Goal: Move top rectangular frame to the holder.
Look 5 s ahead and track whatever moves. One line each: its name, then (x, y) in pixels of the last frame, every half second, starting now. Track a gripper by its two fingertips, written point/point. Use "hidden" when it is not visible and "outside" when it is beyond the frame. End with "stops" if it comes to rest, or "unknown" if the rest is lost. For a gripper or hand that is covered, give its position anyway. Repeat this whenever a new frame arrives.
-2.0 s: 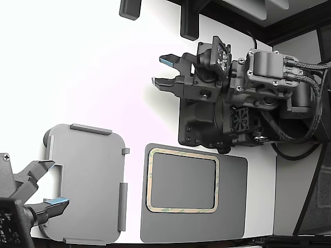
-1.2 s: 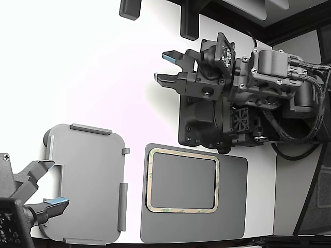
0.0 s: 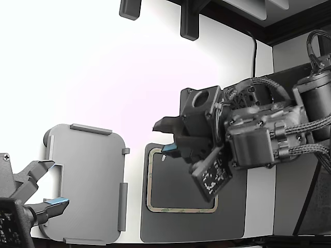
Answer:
tan rectangular frame: (183, 181) (183, 181) (183, 181) (183, 181) (183, 181) (183, 181) (183, 181) (183, 182) (183, 183) (201, 192) (186, 198)
right gripper: (153, 129)/(162, 152) (152, 171)/(165, 183) (154, 183)/(166, 191) (153, 186)/(165, 193) (143, 190)/(157, 194) (143, 190)/(156, 194) (144, 190)/(154, 193) (144, 190)/(152, 192) (146, 190)/(149, 191) (161, 187)/(164, 189) (150, 172)/(153, 175)

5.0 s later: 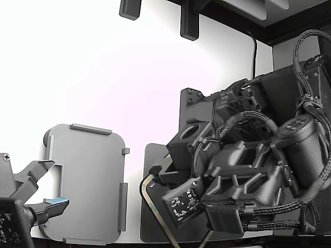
tan rectangular frame: (186, 198) (136, 195) (103, 188) (98, 187) (93, 186) (92, 185) (92, 185) (91, 185) stops
right gripper: (150, 172)/(153, 175) (122, 141)/(123, 145) (99, 130)/(99, 134) (93, 130)/(93, 134) (88, 130)/(88, 134) (87, 131)/(87, 135) (87, 131)/(87, 135) (87, 131)/(87, 135) stops

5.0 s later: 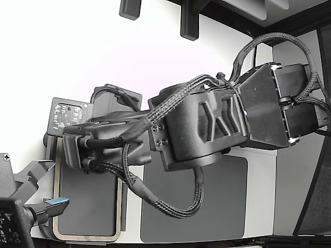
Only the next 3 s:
right gripper: (84, 130)/(84, 134) (84, 127)/(83, 139) (90, 117)/(87, 137) (122, 81)/(112, 103) (168, 41)/(160, 68) (175, 47)/(168, 68) (160, 60)/(153, 82)

